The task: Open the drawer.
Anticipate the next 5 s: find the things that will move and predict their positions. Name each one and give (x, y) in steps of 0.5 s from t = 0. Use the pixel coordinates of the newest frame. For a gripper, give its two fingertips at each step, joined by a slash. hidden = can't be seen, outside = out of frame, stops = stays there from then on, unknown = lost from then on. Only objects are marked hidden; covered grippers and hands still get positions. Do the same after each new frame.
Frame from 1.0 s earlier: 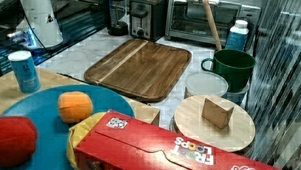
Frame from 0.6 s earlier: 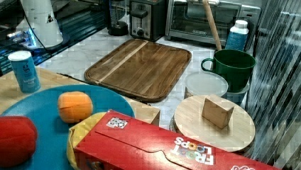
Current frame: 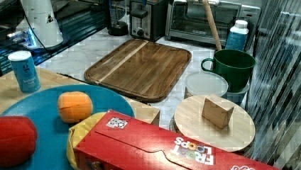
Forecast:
black robot gripper: (111, 9)/(144, 6) (98, 31)/(130, 27) (85, 54)/(115, 47) (85, 59)/(115, 52) (88, 66)/(117, 59) (94, 76)/(122, 70) (100, 85)/(126, 80) (100, 94)/(125, 91) (101, 94)/(127, 92) (103, 93)/(132, 90) (106, 91)/(136, 89)

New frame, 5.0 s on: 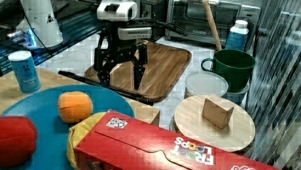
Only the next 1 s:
wooden drawer with black handle: (74, 118) (92, 103) (109, 88)
black robot gripper: (106, 91)/(136, 89) (122, 79)/(149, 78) (139, 66)/(161, 67)

